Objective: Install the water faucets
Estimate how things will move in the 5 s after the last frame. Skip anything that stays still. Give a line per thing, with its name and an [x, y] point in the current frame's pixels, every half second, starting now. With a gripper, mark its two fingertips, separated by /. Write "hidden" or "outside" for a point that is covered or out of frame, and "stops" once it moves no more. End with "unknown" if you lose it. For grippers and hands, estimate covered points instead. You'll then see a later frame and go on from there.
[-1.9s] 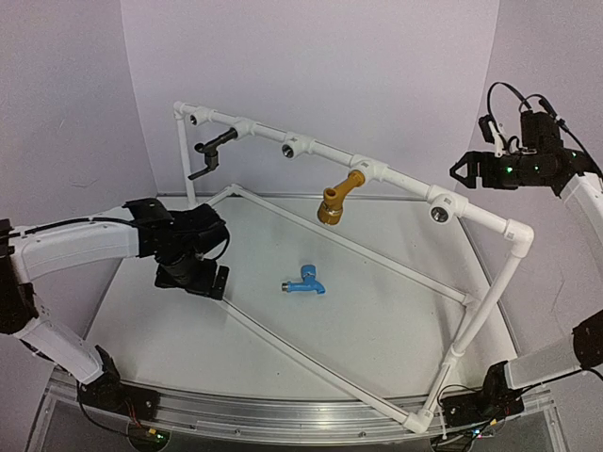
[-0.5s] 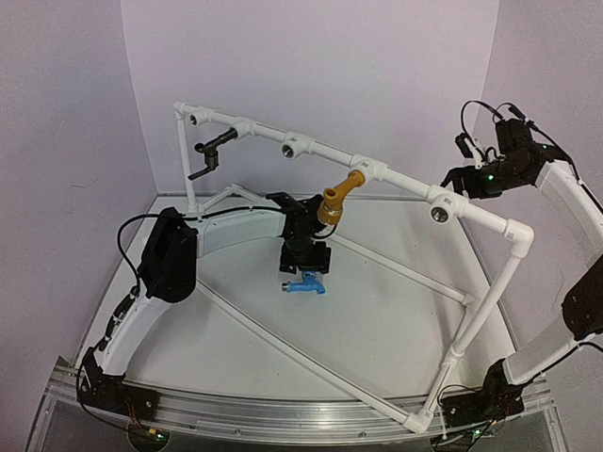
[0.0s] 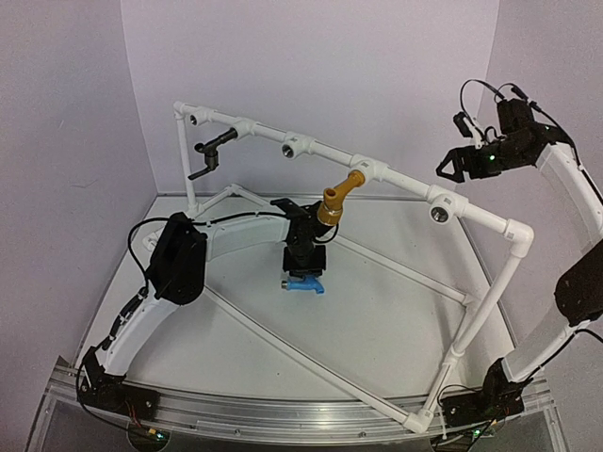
blue faucet: [305, 282] [288, 239] [271, 196] [291, 138] [324, 76] [350, 40] [358, 40] [359, 42] [363, 51] [365, 64] [352, 86]
left gripper: [297, 278]/[315, 277] [291, 232]/[300, 229] [285, 186]/[285, 181] [310, 125]/[304, 119] [334, 58]/[324, 59] [352, 18]/[342, 29] [358, 16]/[352, 38] [356, 19]/[351, 42] [332, 36]/[324, 58] [315, 60]/[301, 80] [334, 86]/[316, 99]
right gripper: [436, 172]/[440, 169] [421, 150]/[425, 146] [407, 127]/[410, 123] [395, 108]/[399, 103] [371, 97]/[384, 75] [353, 88]/[371, 56] [344, 84]/[362, 56] [340, 77]/[358, 58] [350, 79]/[364, 64] [357, 84]/[369, 73] [352, 102]/[358, 87]

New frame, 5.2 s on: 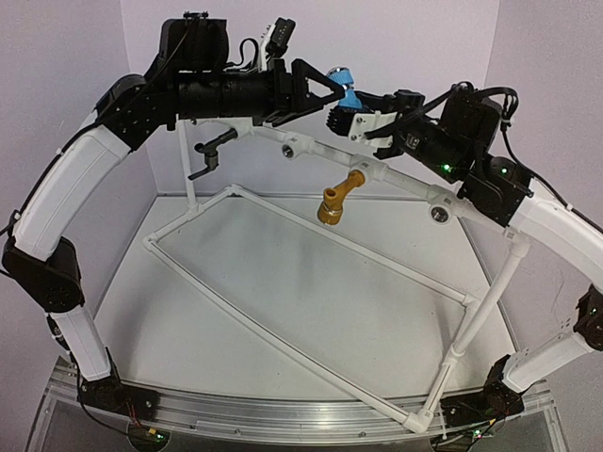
blue faucet: [345, 95] [339, 93] [334, 97] [328, 102] [322, 112] [317, 115] [315, 113] [315, 119] [318, 110] [317, 106] [300, 112]
left gripper: [345, 93]/[325, 104] [344, 98]/[329, 103] [341, 102]/[328, 102] [338, 106]/[326, 105] [331, 120]/[321, 116] [322, 123]/[313, 118] [320, 120]/[312, 115] [322, 123]/[310, 121] [324, 123]/[313, 121] [324, 124]/[325, 115] [312, 126]/[319, 117]
right gripper: [350, 110]/[352, 92] [346, 109]/[349, 89] [340, 112]/[344, 93] [336, 118]/[338, 95] [335, 140]/[335, 95] [338, 151]/[337, 89] [341, 133]/[340, 100] [340, 135]/[338, 108] [343, 129]/[342, 102] [342, 126]/[341, 99] [340, 132]/[343, 96]

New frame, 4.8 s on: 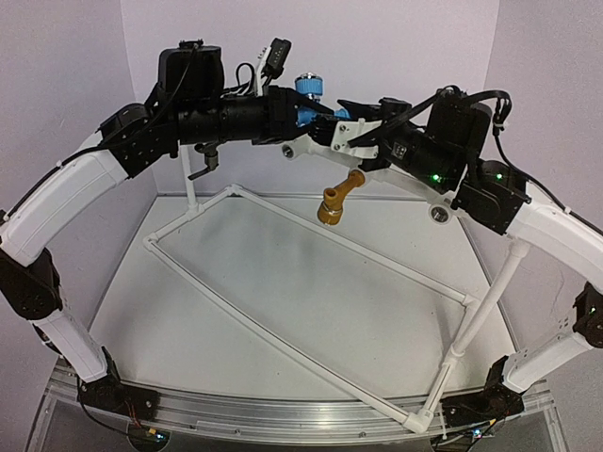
blue faucet: [313, 107] [280, 119] [248, 148] [233, 167] [240, 165] [251, 166] [256, 163] [258, 159] [261, 155] [259, 160] [254, 155]
left gripper: [321, 124]/[334, 113] [298, 129]/[297, 122] [268, 154]/[263, 149] [253, 171]/[247, 168] [259, 168]/[252, 165] [268, 168]/[262, 165] [273, 163]/[266, 161] [276, 158]/[269, 156] [279, 153]/[272, 151] [275, 157]/[269, 156] [270, 153]/[263, 152]
right gripper: [338, 128]/[337, 101] [342, 138]/[352, 89] [352, 131]/[361, 104] [363, 137]/[369, 131] [374, 170]/[383, 160] [376, 182]/[387, 170] stops

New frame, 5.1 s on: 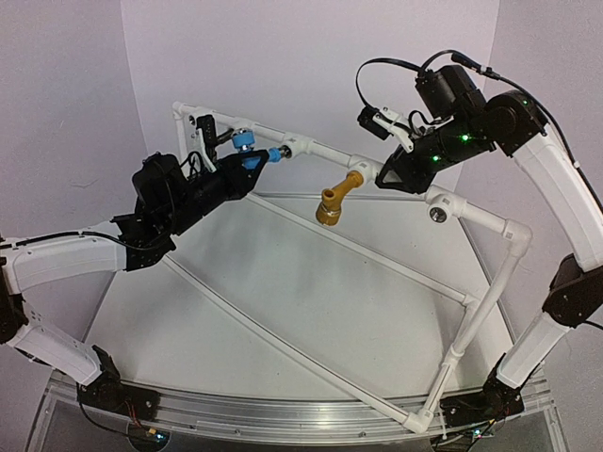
blue faucet: [253, 154] [259, 154] [259, 151] [269, 165] [269, 168] [257, 155] [262, 161] [262, 158] [264, 153] stops
left gripper: [269, 153]/[263, 151] [275, 152]/[268, 150] [274, 149]/[268, 147] [283, 163]/[276, 162] [284, 167]/[277, 166] [273, 153]/[266, 152] [279, 160]/[271, 160] [278, 158]/[270, 158] [280, 151]/[272, 151] stops

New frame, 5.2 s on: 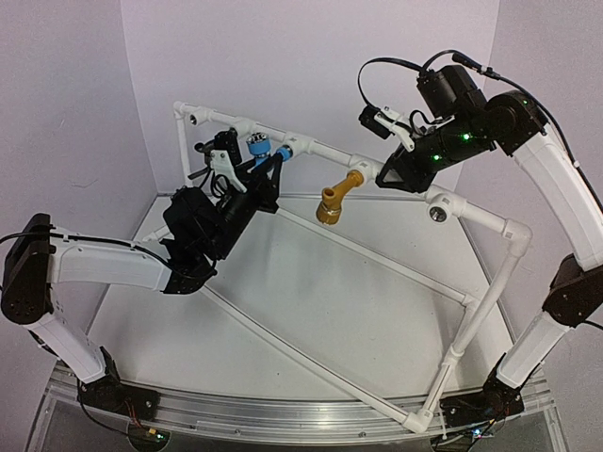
blue faucet: [265, 156] [266, 148] [265, 145] [259, 140] [289, 116] [307, 129] [308, 132] [306, 137] [306, 140] [305, 141] [284, 141]
left gripper: [282, 154]/[274, 154] [282, 144]/[274, 145] [281, 142]/[273, 142] [274, 139]/[266, 138] [306, 117]/[299, 114] [326, 130]/[318, 127] [328, 133]/[319, 129] [328, 143]/[318, 137] [327, 156]/[314, 148] [326, 160]/[315, 151] [307, 152]/[299, 146]
right gripper: [377, 184]/[387, 171] [377, 183]/[387, 171] [375, 182]/[386, 169] [363, 179]/[379, 154] [340, 158]/[353, 121] [329, 161]/[339, 128] [328, 165]/[337, 138] [330, 166]/[337, 144] [331, 166]/[338, 145] stops

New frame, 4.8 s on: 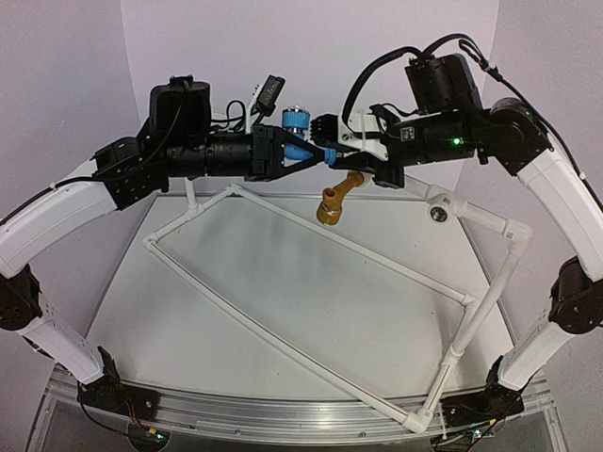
blue faucet: [303, 142] [246, 138] [240, 155] [254, 161] [260, 159] [262, 163] [262, 153] [264, 151] [263, 156] [266, 152] [267, 152]
left gripper: [325, 155]/[317, 149] [271, 144]/[263, 142] [261, 161]/[253, 160] [273, 164]/[265, 163] [278, 162]/[270, 161] [281, 165]/[272, 165] [281, 157]/[272, 156] [283, 154]/[275, 153] [284, 160]/[275, 159] [287, 155]/[278, 154] [287, 154]/[279, 153]
right gripper: [330, 168]/[337, 144] [345, 155]/[350, 148] [368, 185]/[381, 167] [375, 191]/[387, 171] [379, 190]/[387, 172] stops

